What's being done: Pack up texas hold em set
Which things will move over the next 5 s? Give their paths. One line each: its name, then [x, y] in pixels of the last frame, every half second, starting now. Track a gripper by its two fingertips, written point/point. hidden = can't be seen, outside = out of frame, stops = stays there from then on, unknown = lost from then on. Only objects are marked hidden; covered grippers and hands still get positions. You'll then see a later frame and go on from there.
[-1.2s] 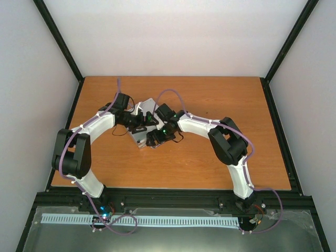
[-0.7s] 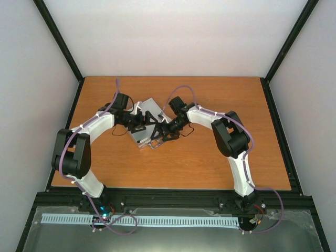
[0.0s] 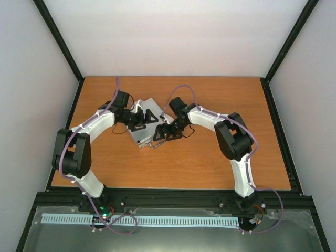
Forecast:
robot's left gripper: [146, 126]/[158, 120] [144, 120]/[155, 112] [144, 120]/[155, 111] stops
robot's right gripper: [154, 140]/[166, 140] [154, 138]/[167, 138] [149, 137]/[162, 136] [148, 142]/[160, 141] [148, 141]/[159, 142] [146, 136]/[158, 140] [150, 141]/[162, 144] [151, 142]/[162, 144] [149, 140]/[160, 143] [147, 135]/[159, 139] [147, 137]/[160, 139]

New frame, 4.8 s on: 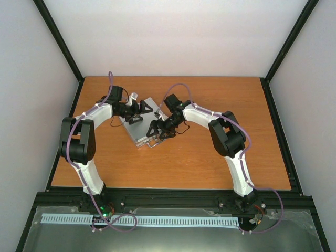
robot's right gripper: [147, 136]/[160, 139] [147, 140]/[161, 140] [146, 141]/[159, 141] [145, 138]/[155, 143] [146, 137]/[156, 143] [157, 138]/[160, 139] [156, 144]/[156, 144] [155, 143]/[155, 143] [156, 142]/[156, 142] [152, 141]/[152, 141] [153, 141]/[153, 141]

